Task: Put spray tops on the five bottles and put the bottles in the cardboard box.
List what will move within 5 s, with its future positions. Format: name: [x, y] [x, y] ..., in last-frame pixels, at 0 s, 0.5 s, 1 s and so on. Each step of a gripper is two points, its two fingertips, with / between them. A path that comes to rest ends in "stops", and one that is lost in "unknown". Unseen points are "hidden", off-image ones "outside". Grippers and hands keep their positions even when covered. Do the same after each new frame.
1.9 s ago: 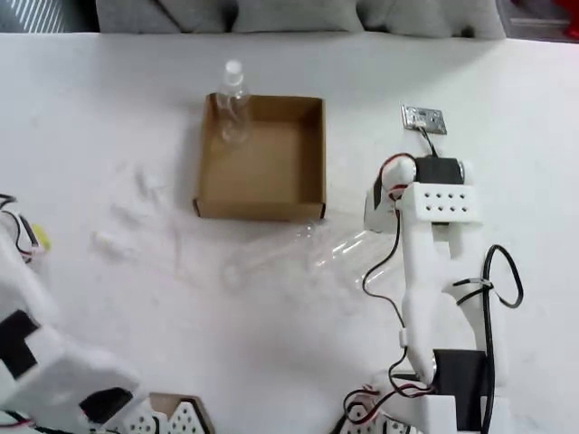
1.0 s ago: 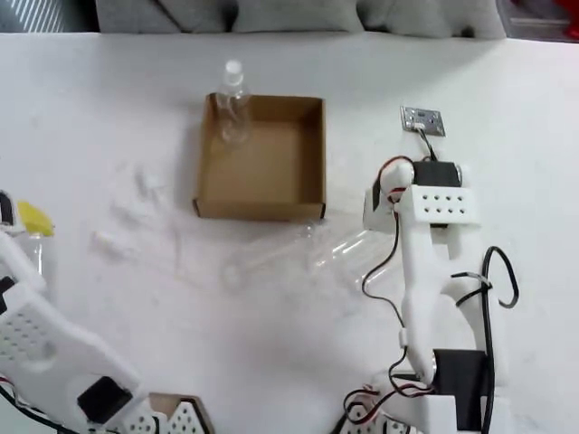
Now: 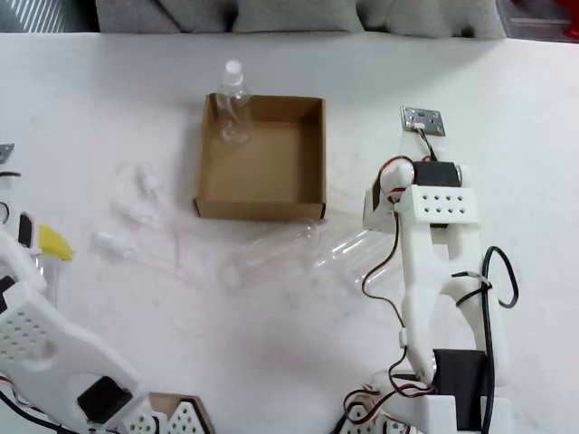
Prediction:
clear plastic bottle: [43, 266] [46, 265] [57, 247] [67, 233] [55, 251] [49, 255] [49, 256] [49, 256] [49, 256] [48, 256] [55, 255]
left gripper: [27, 253]/[72, 259] [32, 255]/[77, 265] [42, 239]/[82, 241] [49, 224]/[87, 215] [33, 244]/[71, 236] [27, 250]/[67, 240] [25, 250]/[69, 239] [19, 248]/[62, 225] [24, 250]/[68, 232] [24, 251]/[64, 234] [32, 251]/[69, 235]
right gripper: [391, 228]/[405, 228] [391, 228]/[405, 228] [392, 228]/[406, 228] [393, 229]/[407, 229] [393, 230]/[407, 230] [390, 230]/[404, 230] [390, 230]/[404, 230] [390, 230]/[404, 230] [390, 230]/[404, 230] [390, 230]/[404, 230] [403, 231]/[417, 232]

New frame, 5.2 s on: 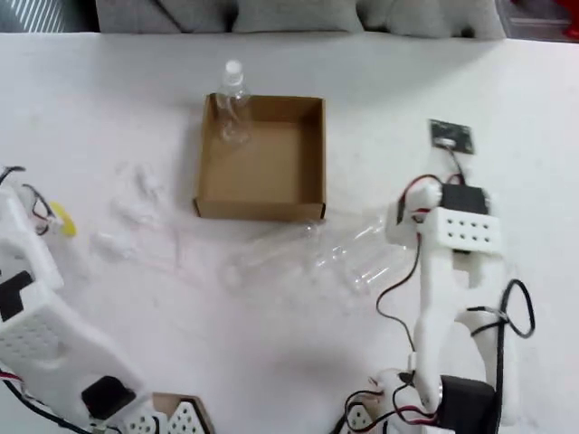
clear plastic bottle: [61, 255] [100, 257] [131, 259] stops
white spray top: [404, 219] [404, 219] [404, 219] [404, 219] [404, 219] [403, 218] [415, 222] [438, 230] [461, 237] [470, 252] [478, 265]
left gripper: [37, 250]/[74, 235] [78, 248]/[117, 237] [111, 245]/[151, 238] [110, 243]/[150, 235] stops
right gripper: [412, 232]/[426, 234] [438, 234]/[451, 238] [456, 232]/[469, 238] [440, 216]/[461, 229] [430, 206]/[459, 229] [415, 215]/[452, 233] [424, 230]/[459, 241] [452, 241]/[478, 254] [479, 252]/[498, 266] [492, 267]/[509, 279] [503, 279]/[519, 291]

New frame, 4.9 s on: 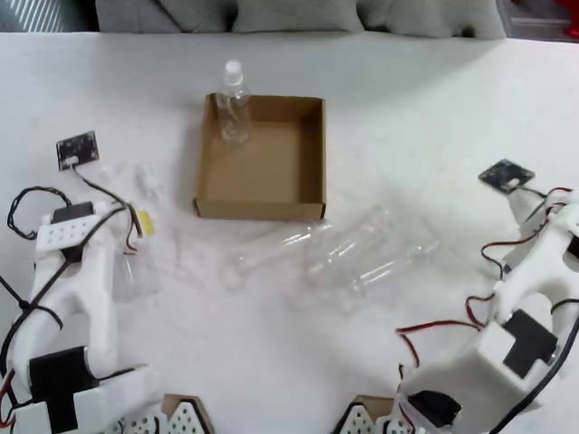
white spray top: [477, 265] [483, 263] [483, 258] [478, 250] [473, 243] [473, 238] [472, 234] [464, 223] [462, 214] [462, 214] [465, 203]
right gripper: [502, 279]/[518, 289] [507, 277]/[525, 296] [509, 274]/[528, 296] [510, 271]/[530, 290] [511, 268]/[531, 284] [509, 258]/[530, 276] [504, 240]/[525, 261] [493, 215]/[515, 239] [488, 212]/[509, 231] [480, 205]/[500, 222] [483, 183]/[498, 202]

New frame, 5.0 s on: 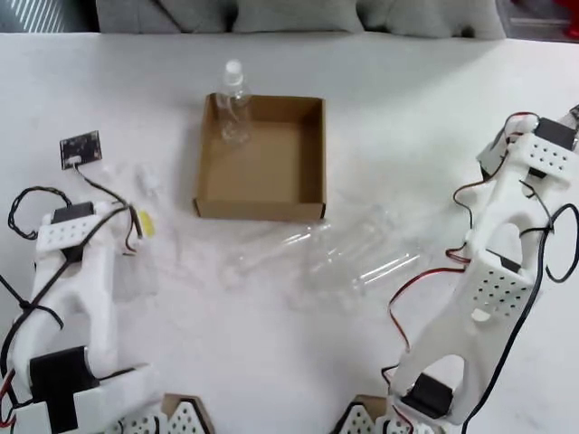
clear plastic bottle: [133, 259] [133, 259] [133, 259] [137, 256] [192, 224] [236, 231] [246, 244] stops
white spray top: [465, 203] [458, 203] [450, 203] [496, 154] [553, 172] [560, 181] [436, 122] [316, 79] [260, 75] [255, 93] [253, 115]
left gripper: [113, 241]/[154, 235] [113, 241]/[154, 235] [113, 241]/[154, 234] [116, 239]/[157, 231] [178, 198]/[223, 203] [225, 198]/[275, 215] [237, 209]/[288, 230] stops
right gripper: [483, 183]/[498, 202] [474, 183]/[488, 200] [464, 184]/[477, 199] [505, 138]/[522, 152] [564, 135]/[571, 144] [577, 138]/[577, 141] [432, 87]/[464, 84] [296, 48]/[342, 43] [242, 46]/[278, 39] [235, 65]/[271, 57] [234, 87]/[268, 79]

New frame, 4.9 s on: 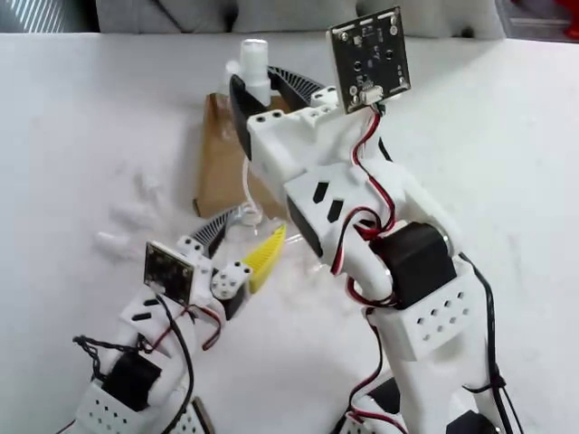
white spray top: [253, 105] [250, 156] [248, 187] [249, 199] [249, 198] [249, 198] [248, 199] [247, 200] [247, 201] stops
right gripper: [234, 75]/[269, 68] [232, 135]/[263, 125] [231, 170]/[261, 160] [234, 187]/[263, 176] [238, 185]/[274, 165] [244, 177]/[281, 155] [264, 151]/[273, 146] [244, 128]/[253, 125] [256, 136]/[265, 133] [267, 144]/[276, 141] [249, 156]/[258, 154]

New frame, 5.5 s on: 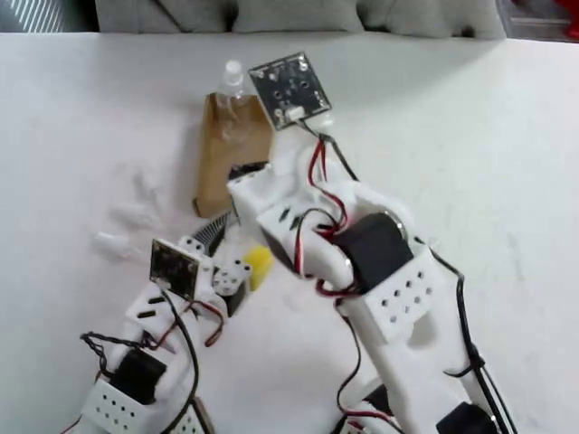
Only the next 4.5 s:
clear plastic bottle: [245, 243] [243, 242] [241, 239] [228, 221] [201, 195] [194, 158] [202, 132] [213, 132] [217, 134] [218, 136]
white spray top: [248, 208] [247, 207] [244, 205] [224, 189] [183, 173] [176, 130] [194, 93] [209, 98] [214, 102] [216, 105]
left gripper: [236, 210]/[283, 228] [233, 208]/[281, 226] [229, 207]/[279, 222] [209, 190]/[264, 198] [165, 171]/[233, 167] [158, 132]/[225, 128] [180, 99]/[235, 101] [197, 101]/[242, 102] [202, 104]/[244, 105] [204, 107]/[245, 109]
right gripper: [232, 169]/[241, 166] [241, 173]/[250, 169] [256, 161]/[266, 159] [331, 176]/[342, 173] [377, 221]/[389, 219] [385, 236]/[398, 235] stops

